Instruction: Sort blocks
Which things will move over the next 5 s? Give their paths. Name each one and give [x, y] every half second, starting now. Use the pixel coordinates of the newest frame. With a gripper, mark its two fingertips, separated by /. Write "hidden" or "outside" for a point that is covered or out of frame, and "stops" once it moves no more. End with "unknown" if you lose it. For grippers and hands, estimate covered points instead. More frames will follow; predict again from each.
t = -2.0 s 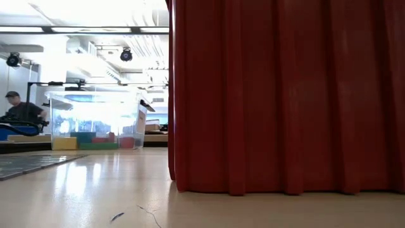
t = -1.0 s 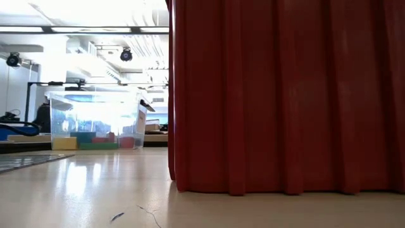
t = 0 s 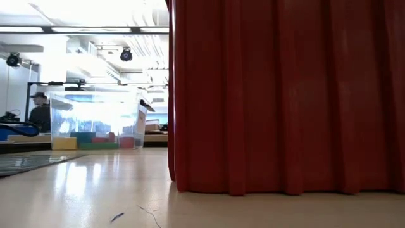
slotted grey cardboard divider: [20, 162] [47, 105] [61, 71] [54, 71] [113, 51] [135, 37] [123, 33] [41, 71] [95, 124] [97, 125] [99, 126]
large red ribbed bin: [288, 94] [288, 94] [288, 94] [288, 94] [288, 94] [288, 94] [288, 94] [288, 94] [292, 94] [294, 95] [296, 95]

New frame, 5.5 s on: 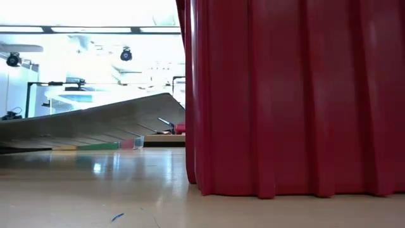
slotted grey cardboard divider: [101, 127] [101, 127] [101, 127] [101, 128] [95, 114] [66, 54] [66, 26] [98, 7] [145, 7] [164, 9] [155, 11]
large red ribbed bin: [299, 95] [299, 95] [299, 95] [299, 95] [306, 94] stops
right gripper: outside outside [15, 110]/[4, 151] [42, 125]/[24, 161] [43, 124]/[37, 132] [39, 56]/[37, 61] outside outside outside outside outside

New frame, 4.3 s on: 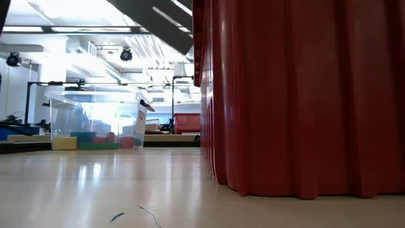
slotted grey cardboard divider: [168, 8] [158, 10] [149, 13] [143, 14] [139, 14] [142, 16] [165, 18] [180, 19] [191, 20] [194, 20] [194, 19]
left gripper: outside outside outside outside outside outside outside outside outside [141, 13]/[147, 0] [147, 31]/[155, 16]

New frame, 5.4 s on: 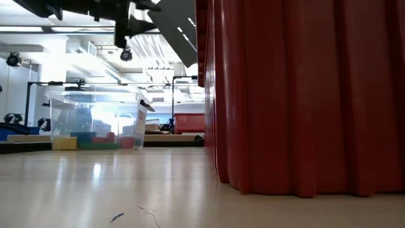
slotted grey cardboard divider: [194, 19] [198, 15] [194, 7] [190, 2] hidden hidden hidden hidden hidden hidden hidden
left gripper: [158, 26]/[161, 10] [179, 18]/[182, 11] outside outside outside outside outside outside [237, 10]/[237, 3] [239, 12]/[239, 4] [239, 14]/[239, 5]

